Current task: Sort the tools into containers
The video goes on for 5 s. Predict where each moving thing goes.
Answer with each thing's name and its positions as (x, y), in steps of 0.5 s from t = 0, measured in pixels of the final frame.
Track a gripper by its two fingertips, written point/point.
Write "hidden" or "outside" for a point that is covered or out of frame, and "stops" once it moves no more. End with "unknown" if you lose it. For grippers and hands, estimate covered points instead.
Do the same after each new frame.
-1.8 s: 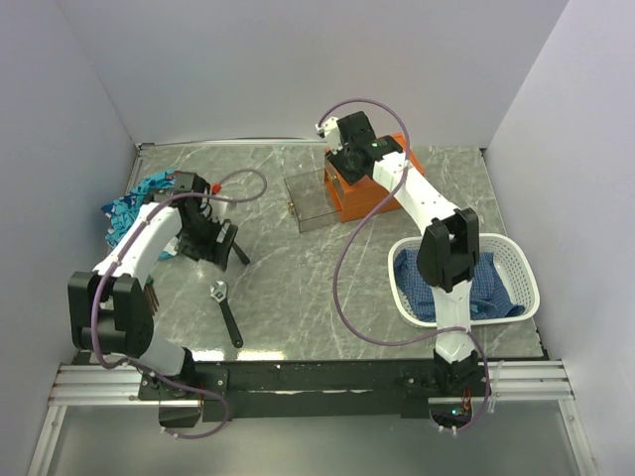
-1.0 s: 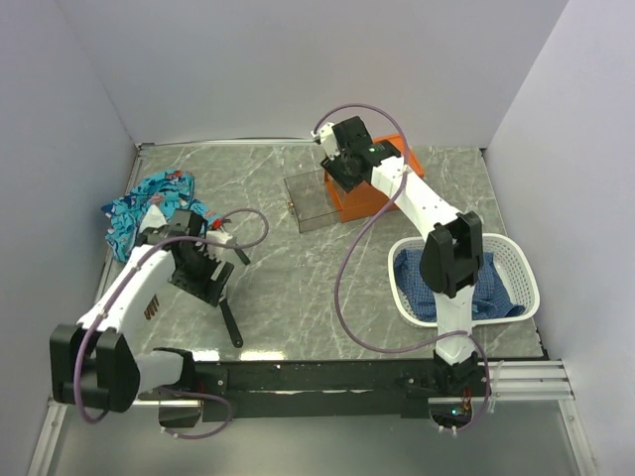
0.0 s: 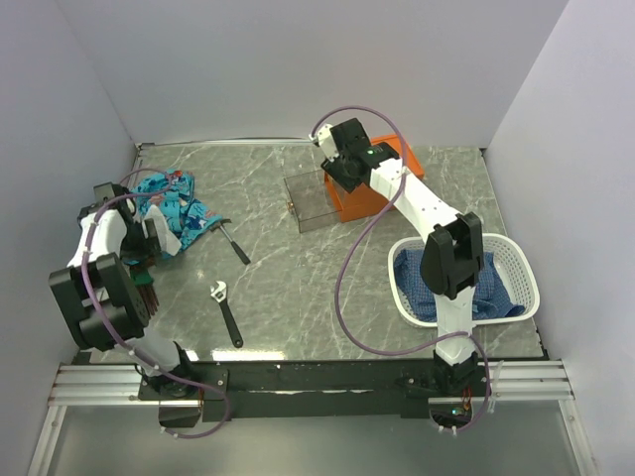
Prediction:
hex key set with green holder: (146, 288) (146, 288) (147, 289) (147, 291) (209, 250) (263, 212) (306, 181) (311, 187) (314, 196) (318, 203) (319, 203)
robot's left gripper: (124, 272)/(154, 263) (129, 280)/(157, 272) (136, 274)/(150, 271) (141, 278)/(156, 277) (203, 236)/(213, 240) (270, 184)/(279, 185) (301, 163)/(308, 158) (306, 157)/(314, 155) (304, 175)/(313, 174) (305, 168)/(321, 168) (273, 151)/(274, 151)
robot's right gripper: (349, 183)/(361, 170) (349, 184)/(361, 170) (348, 184)/(359, 171) (345, 185)/(357, 171) (345, 185)/(357, 171) (352, 182)/(364, 168) (368, 179)/(380, 166) (371, 181)/(384, 168) (371, 181)/(383, 168) (370, 180)/(383, 166) (371, 169)/(383, 158)

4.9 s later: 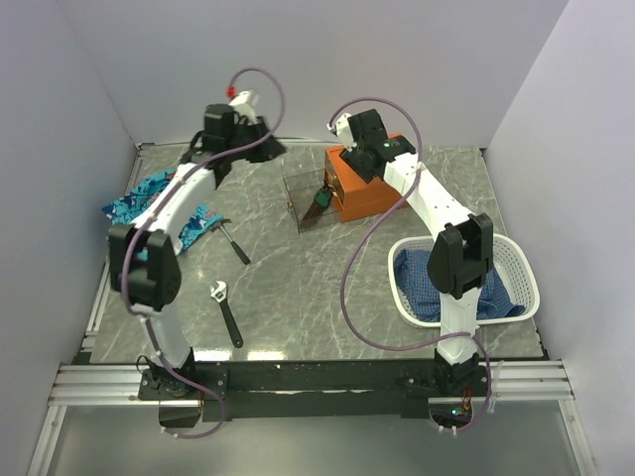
clear drawer: (314, 200) (314, 200) (314, 200) (314, 200) (314, 200) (325, 197) (346, 192) (357, 189) stops
robot's left gripper: (280, 150)/(285, 149) (271, 200)/(271, 200) (257, 220)/(257, 220) (226, 238)/(231, 235) (250, 227)/(250, 227) (301, 217)/(301, 217) (338, 201)/(338, 201) (318, 199)/(318, 199) (300, 179)/(300, 179) (296, 164)/(300, 162) (320, 155)/(326, 155)
robot's right gripper: (371, 171)/(384, 159) (375, 172)/(375, 172) (375, 173)/(375, 173) (375, 173)/(375, 173) (374, 173)/(374, 173) (373, 172)/(373, 172) (371, 172)/(371, 172) (389, 171)/(389, 171) (436, 136)/(436, 136) (444, 156)/(444, 156) (434, 164)/(434, 164)

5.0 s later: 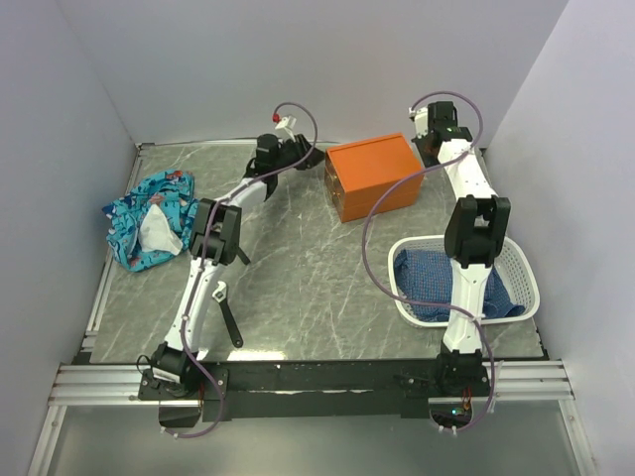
clear drawer: (357, 189) (352, 192) (332, 192) (325, 203) (320, 221) (310, 230) stops
orange drawer box: (374, 177) (369, 180) (347, 182) (340, 190) (333, 206) (322, 214) stops
small claw hammer: (232, 241) (232, 241) (232, 241) (232, 241) (232, 241) (232, 241) (232, 241) (235, 242) (233, 231) (247, 186) (293, 139)
robot's left gripper: (322, 156)/(327, 156) (317, 174)/(320, 174) (303, 187)/(305, 186) (314, 220)/(316, 220) (317, 244)/(321, 247) (254, 265)/(260, 271) (229, 246)/(244, 242) (228, 240)/(243, 234) (238, 246)/(238, 246) (236, 175)/(236, 175) (299, 150)/(299, 150)
robot's right gripper: (433, 164)/(433, 164) (416, 172)/(416, 172) (394, 171)/(394, 171) (382, 168)/(382, 168) (365, 166)/(365, 166) (362, 179)/(370, 170) (371, 176)/(385, 161) (387, 166)/(403, 152) (392, 164)/(409, 151) (393, 163)/(409, 150) (411, 159)/(429, 147)

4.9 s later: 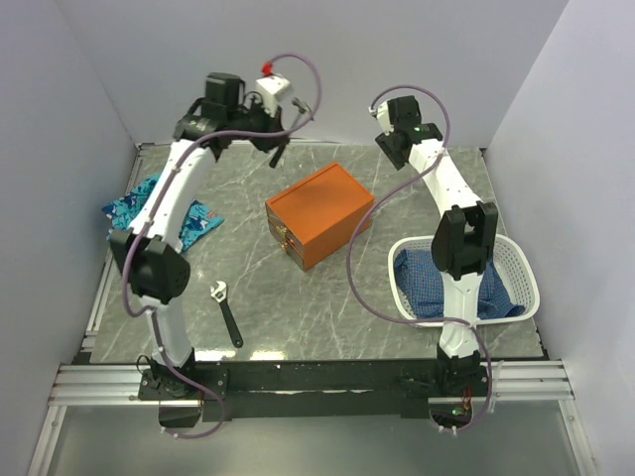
small claw hammer: (291, 132) (304, 167) (310, 187) stops
adjustable wrench: (227, 313) (227, 313) (227, 313) (227, 313) (227, 313) (227, 313) (224, 315) (221, 282) (246, 228) (293, 198) (321, 198)
robot's left gripper: (289, 139)/(289, 140) (311, 181)/(311, 181) (307, 190)/(308, 192) (298, 168)/(313, 183) (211, 216)/(240, 217) (204, 311)/(230, 304) (216, 312)/(231, 307) (222, 304)/(223, 303) (232, 175)/(233, 175) (311, 160)/(312, 161) (324, 197)/(325, 197)
robot's right gripper: (405, 160)/(422, 148) (428, 157)/(446, 145) (426, 157)/(445, 145) (426, 158)/(445, 146) (421, 158)/(440, 146) (412, 159)/(429, 147) (412, 160)/(430, 147) (411, 162)/(428, 149) (408, 161)/(425, 148) (413, 161)/(430, 148) (450, 154)/(470, 143)

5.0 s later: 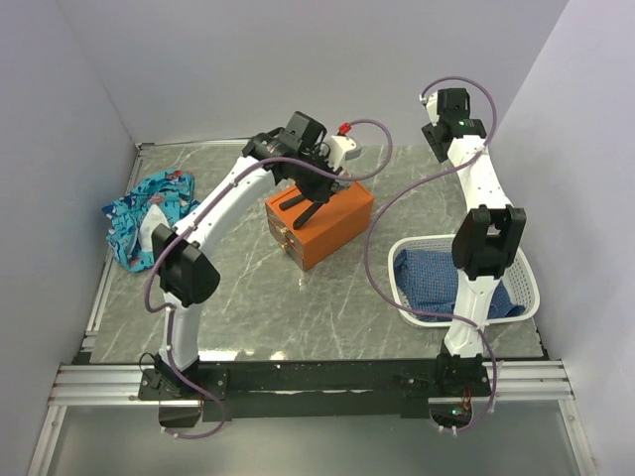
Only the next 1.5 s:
robot's left gripper: (326, 198)/(327, 199) (332, 204)/(333, 205) (327, 189)/(341, 205) (292, 112)/(324, 134)

